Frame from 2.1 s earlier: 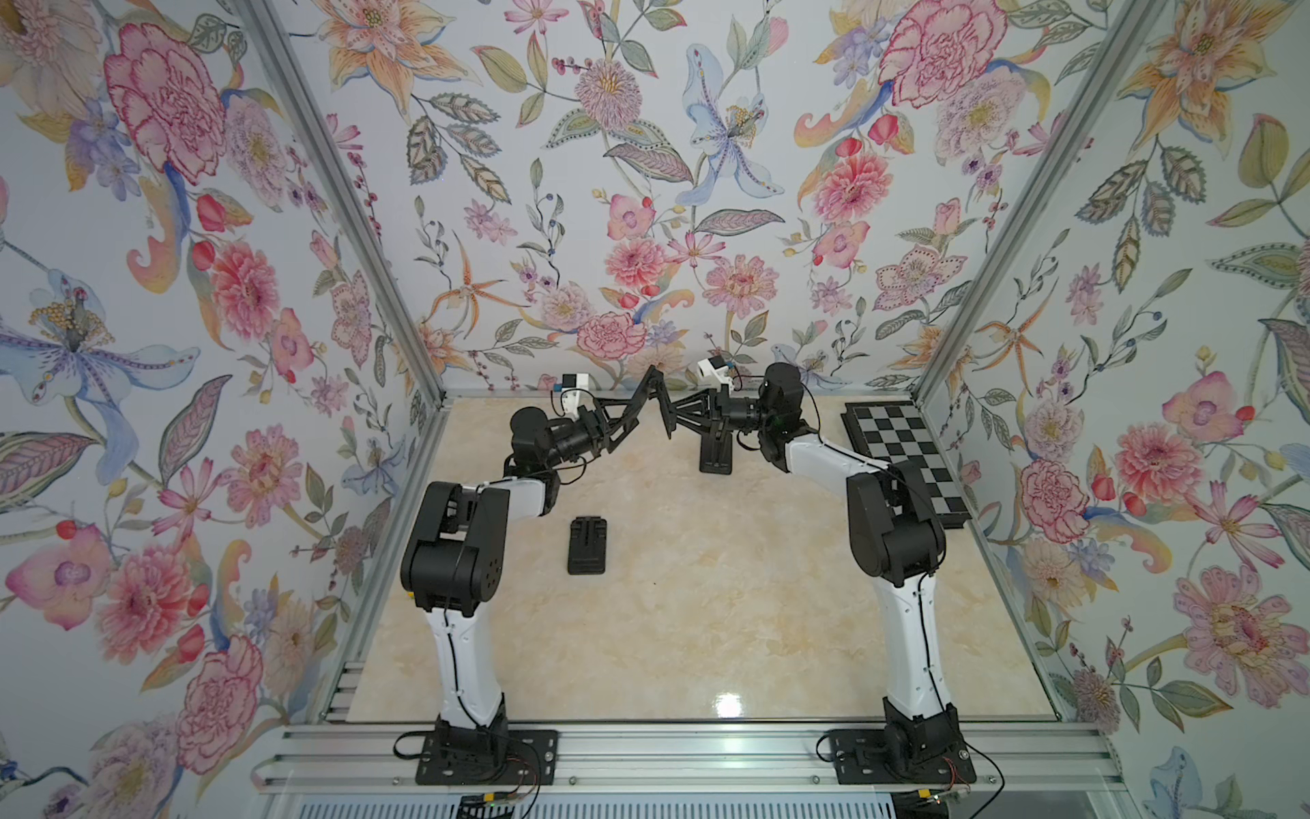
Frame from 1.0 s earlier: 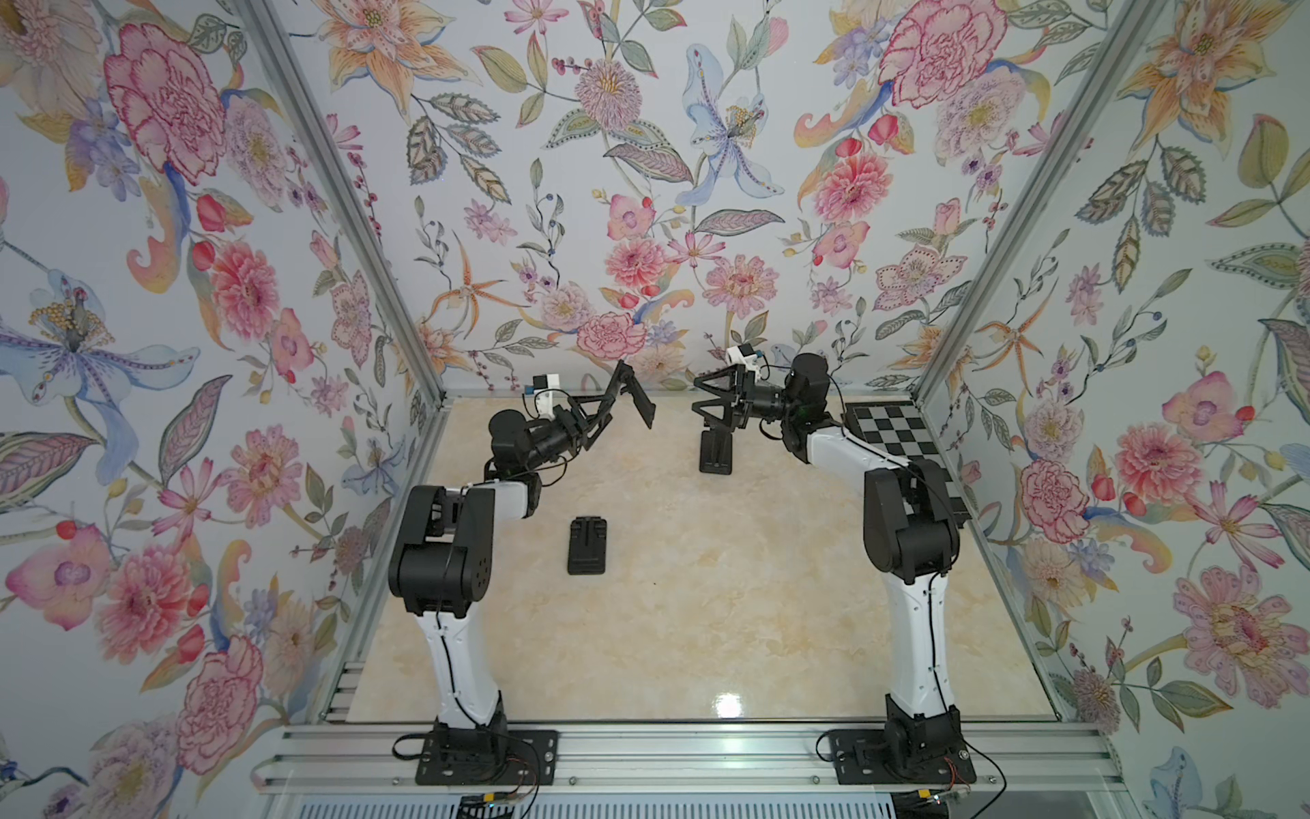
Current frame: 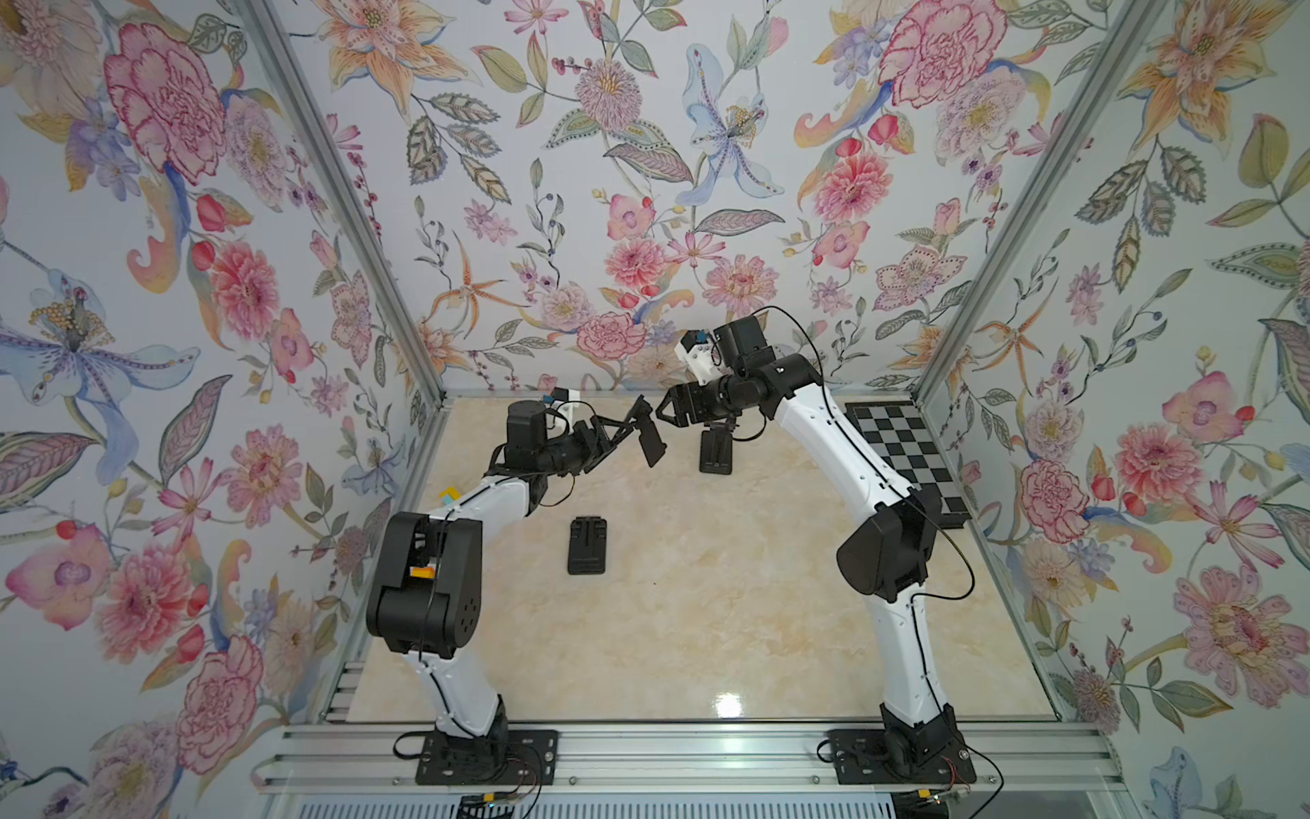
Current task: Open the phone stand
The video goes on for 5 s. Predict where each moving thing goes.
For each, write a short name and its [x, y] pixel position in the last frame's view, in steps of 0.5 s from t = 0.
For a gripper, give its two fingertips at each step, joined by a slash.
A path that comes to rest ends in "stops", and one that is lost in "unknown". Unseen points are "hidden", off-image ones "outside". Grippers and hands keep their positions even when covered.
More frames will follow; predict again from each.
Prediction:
black folding phone stand: [641, 430] [643, 438] [643, 438] [643, 438] [643, 438] [643, 439] [645, 448] [641, 457] [634, 464] [633, 463] [666, 435]
robot's left gripper: [618, 444]/[632, 429] [618, 453]/[634, 437] [618, 452]/[634, 437] [618, 452]/[634, 437] [617, 454]/[633, 439] [615, 450]/[631, 435] [617, 448]/[630, 434] [616, 447]/[629, 432] [614, 446]/[627, 432] [612, 441]/[626, 427] [563, 414]/[591, 394]
robot's right gripper: [659, 413]/[689, 408] [650, 431]/[671, 426] [649, 437]/[665, 432] [649, 439]/[661, 436] [649, 439]/[651, 439] [648, 441]/[650, 441] [646, 454]/[648, 453] [637, 464]/[638, 463] [621, 474]/[623, 473] [623, 468]/[624, 467] [659, 454]/[661, 454]

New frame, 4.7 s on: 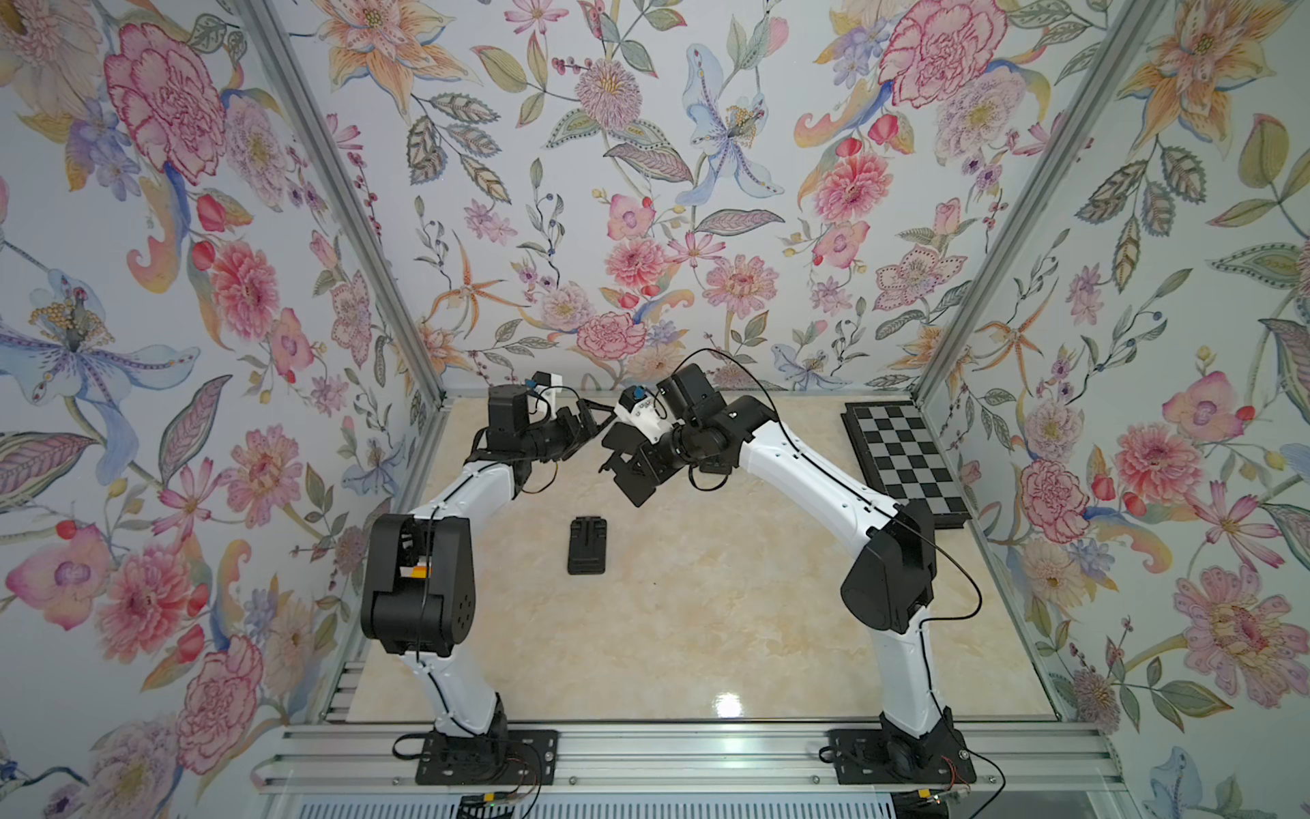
black folding phone stand: [632, 463] [683, 422] [734, 380] [755, 391] [759, 423] [762, 441] stops
robot's left gripper: [594, 431]/[616, 412] [552, 415]/[584, 396] [560, 429]/[605, 419] [566, 431]/[613, 425] [568, 437]/[615, 432] [568, 438]/[615, 433] [567, 440]/[614, 435] [565, 440]/[612, 435] [558, 458]/[607, 455] [549, 500]/[598, 503] [577, 538]/[606, 538]
robot's right gripper: [630, 469]/[632, 468] [673, 435]/[674, 435] [729, 373]/[730, 374] [772, 379]/[772, 381] [766, 404]/[766, 406] [769, 422]/[769, 425] [767, 422]/[766, 429] [781, 421]/[781, 443] [791, 414]/[808, 455] [726, 457]/[760, 482] [715, 487]/[753, 505]

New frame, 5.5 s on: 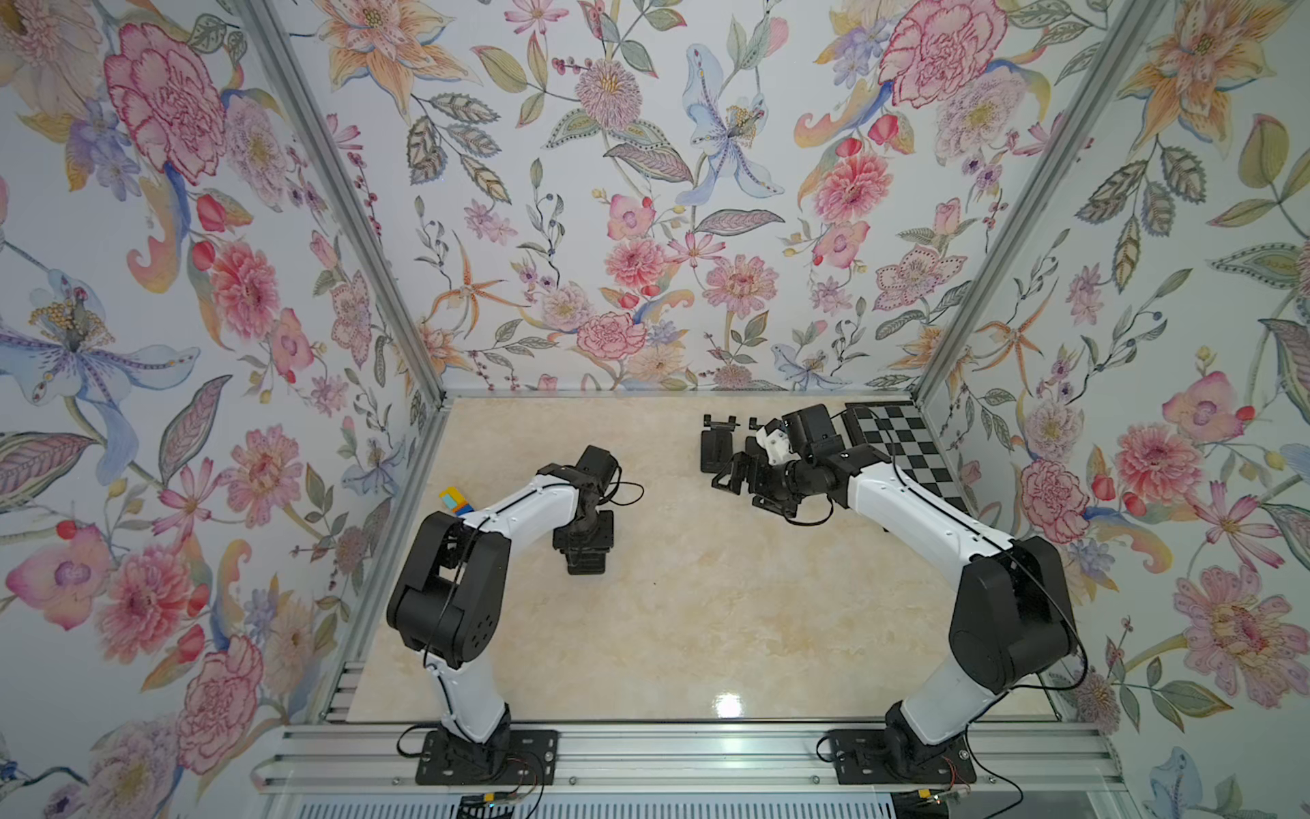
black folding phone stand: [587, 545] [587, 545] [587, 545] [607, 526] [642, 490] [658, 475] [663, 459] stops
robot's left gripper: [582, 550]/[602, 549] [582, 554]/[601, 553] [583, 554]/[595, 553] [602, 537]/[613, 536] [635, 497]/[645, 494] [649, 489]/[656, 484] [663, 470]/[667, 465] [664, 469]/[666, 463] [663, 475]/[664, 469] stops
robot's right gripper: [714, 484]/[752, 502] [715, 486]/[753, 504] [718, 490]/[756, 507] [714, 493]/[751, 509] [703, 475]/[733, 494] [698, 465]/[719, 491] [687, 459]/[697, 488] [671, 455]/[676, 483] stops

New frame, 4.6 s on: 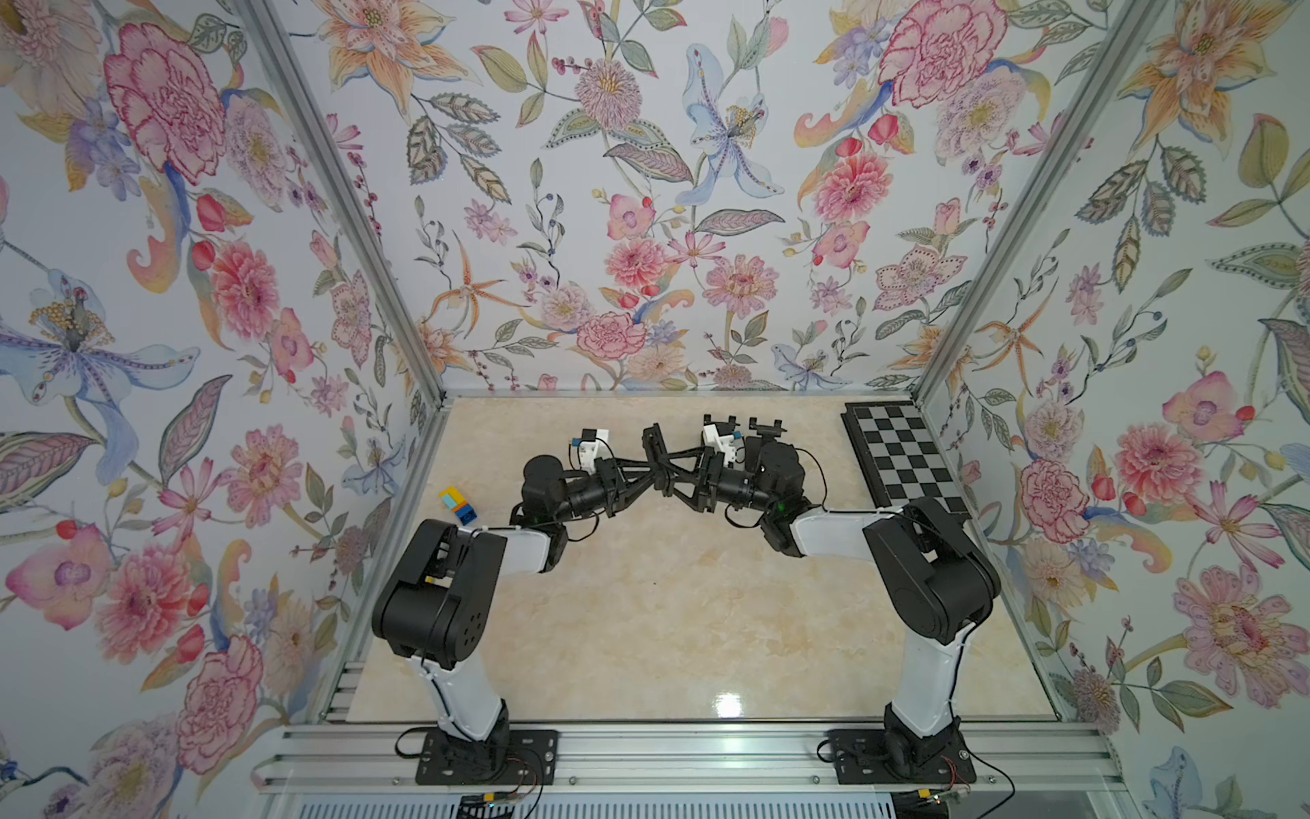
black folding phone stand: [657, 459] [659, 457] [661, 455] [666, 441] [668, 431] [667, 434] [659, 453] [649, 464] [642, 467] stops
robot's left gripper: [657, 474]/[657, 468] [654, 477]/[654, 470] [651, 478]/[651, 472] [648, 480]/[648, 473] [639, 474]/[642, 448] [614, 448]/[639, 433] [596, 473]/[627, 467] [609, 474]/[637, 471] [617, 470]/[640, 468] stops
robot's right gripper: [661, 460]/[662, 481] [670, 458]/[671, 479] [685, 445]/[685, 465] [684, 443]/[683, 462] [690, 418]/[691, 438] [683, 422]/[694, 440] [665, 437]/[686, 449] [656, 443]/[680, 453] [651, 448]/[675, 457] stops

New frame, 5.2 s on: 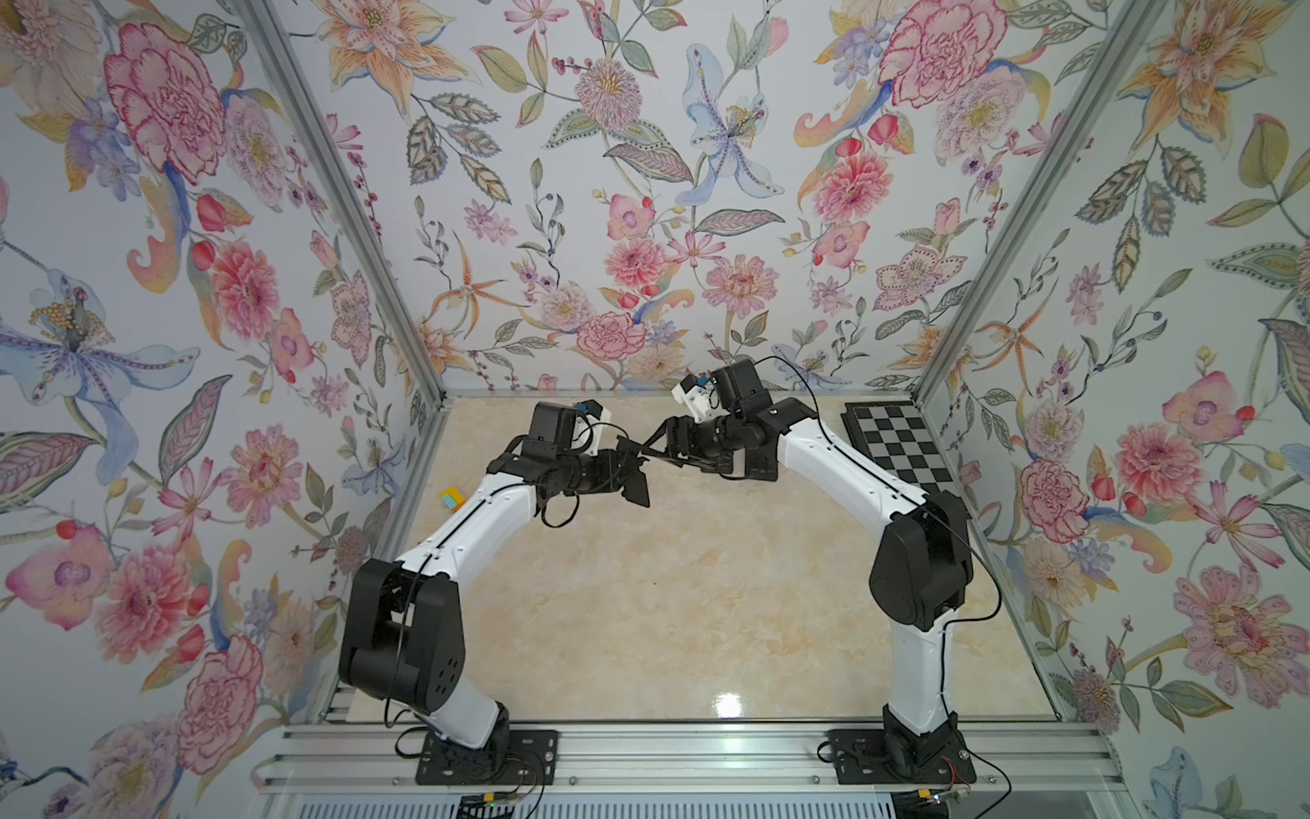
black folding phone stand: [639, 469] [637, 469] [637, 469] [656, 484] stops
robot's left gripper: [627, 475]/[636, 473] [633, 469]/[634, 469] [636, 468]/[637, 468] [664, 491]/[665, 491] [657, 484]/[657, 484] [650, 488]/[650, 488] [658, 491]/[658, 490] [658, 491]/[658, 490] [658, 489]/[658, 488] stops
robot's right gripper: [644, 451]/[668, 458] [643, 448]/[669, 454] [640, 439]/[665, 447] [654, 416]/[671, 424] [656, 418]/[680, 426] [684, 437]/[706, 434] [680, 458]/[699, 450] [682, 460]/[700, 450] [680, 471]/[698, 460] [679, 470]/[688, 465] [677, 467]/[681, 465]

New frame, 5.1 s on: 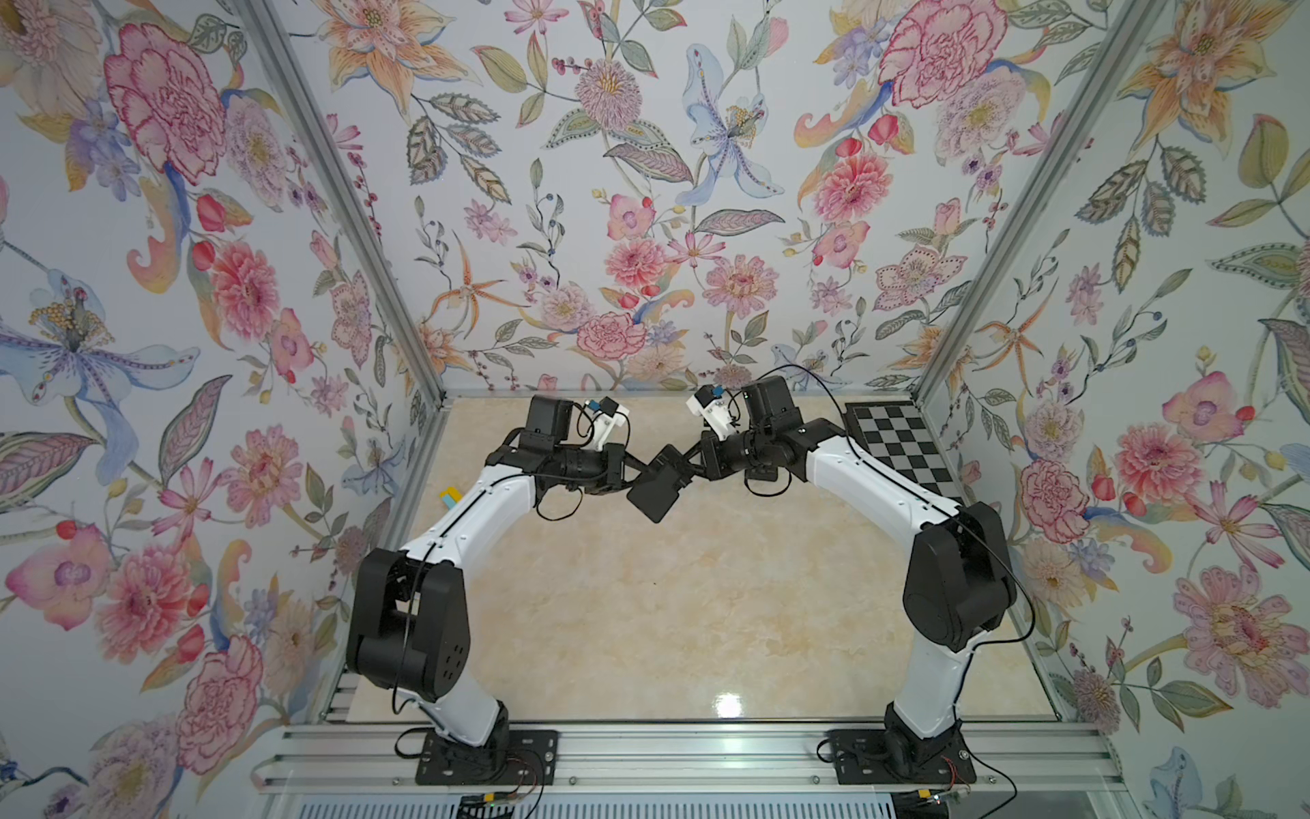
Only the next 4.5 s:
black folding phone stand: [661, 483] [663, 478] [665, 471] [666, 463] [669, 444] [670, 429] [665, 436] [660, 442] stops
robot's left gripper: [656, 477]/[657, 476] [658, 471]/[659, 470] [665, 461]/[666, 461] [675, 464]/[676, 464] [680, 456]/[681, 456] [677, 412]/[677, 412] [656, 411]/[657, 410] [650, 422]/[650, 421] [638, 438]/[639, 401] [570, 453]/[584, 413]
robot's right gripper: [678, 464]/[682, 462] [678, 461]/[682, 461] [680, 455]/[683, 455] [681, 443]/[693, 446] [707, 405]/[734, 416] [723, 393]/[750, 403] [737, 404]/[764, 416] [738, 412]/[766, 425] [742, 409]/[770, 421] [749, 419]/[782, 432]

